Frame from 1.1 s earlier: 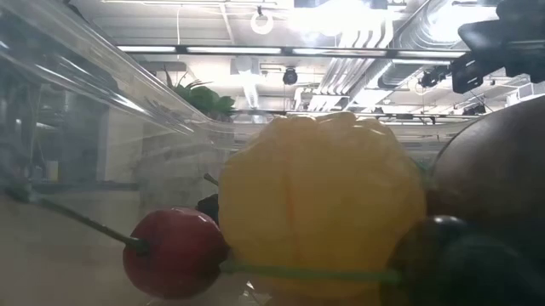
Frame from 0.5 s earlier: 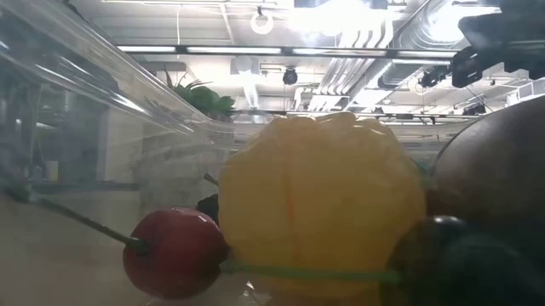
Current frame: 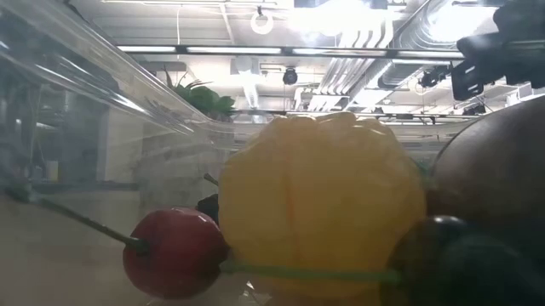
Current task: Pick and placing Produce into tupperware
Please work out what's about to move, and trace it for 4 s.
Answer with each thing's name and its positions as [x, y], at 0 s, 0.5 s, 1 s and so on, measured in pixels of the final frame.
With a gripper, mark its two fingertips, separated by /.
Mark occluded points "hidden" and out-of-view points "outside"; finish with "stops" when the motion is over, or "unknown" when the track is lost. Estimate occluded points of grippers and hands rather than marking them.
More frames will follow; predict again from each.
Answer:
robot's left gripper: [116, 36]/[116, 36] [118, 49]/[118, 49] stops
robot's right gripper: [459, 44]/[459, 44] [459, 53]/[459, 53] [450, 60]/[450, 60] stops

